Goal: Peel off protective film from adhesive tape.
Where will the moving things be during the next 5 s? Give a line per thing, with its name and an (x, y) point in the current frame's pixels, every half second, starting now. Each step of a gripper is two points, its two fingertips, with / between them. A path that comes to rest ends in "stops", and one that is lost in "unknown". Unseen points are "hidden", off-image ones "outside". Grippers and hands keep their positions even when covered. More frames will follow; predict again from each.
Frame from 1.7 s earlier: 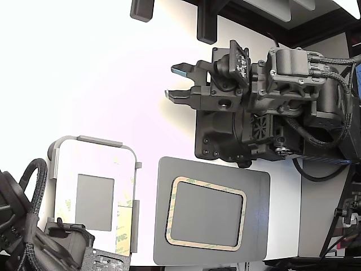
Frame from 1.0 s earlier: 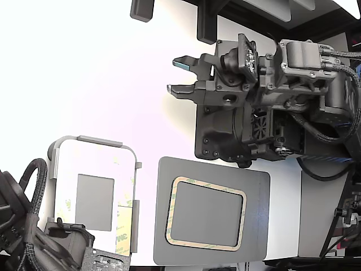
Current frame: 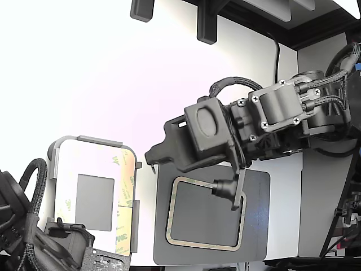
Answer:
right gripper: (147, 159)/(154, 172) (128, 189)/(137, 200) (114, 211)/(125, 220) (109, 222)/(119, 226) (107, 230)/(115, 231) (104, 235)/(111, 233) (103, 236)/(109, 234) stops

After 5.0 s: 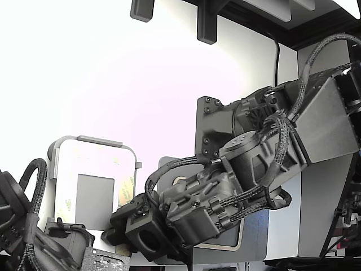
right gripper: (103, 237)/(108, 236) (103, 238)/(108, 237) (104, 240)/(108, 239) (105, 242)/(108, 241) (106, 245)/(108, 244) (107, 247)/(108, 246) (106, 250)/(107, 249) (106, 252)/(108, 251) (107, 253)/(109, 252) (107, 252)/(109, 251) (107, 250)/(108, 248)

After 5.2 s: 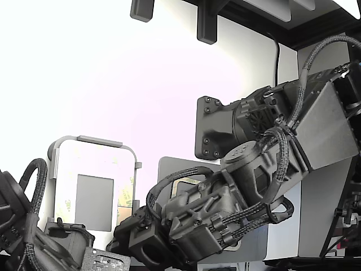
right gripper: (107, 248)/(108, 247) (108, 247)/(110, 246) (110, 246)/(112, 245) (112, 245)/(113, 243) (111, 243)/(113, 242) (109, 243)/(111, 242) (107, 242)/(110, 238) (113, 233)/(116, 224) (125, 213)/(130, 204) (152, 142)/(162, 160) (174, 49)/(167, 81)

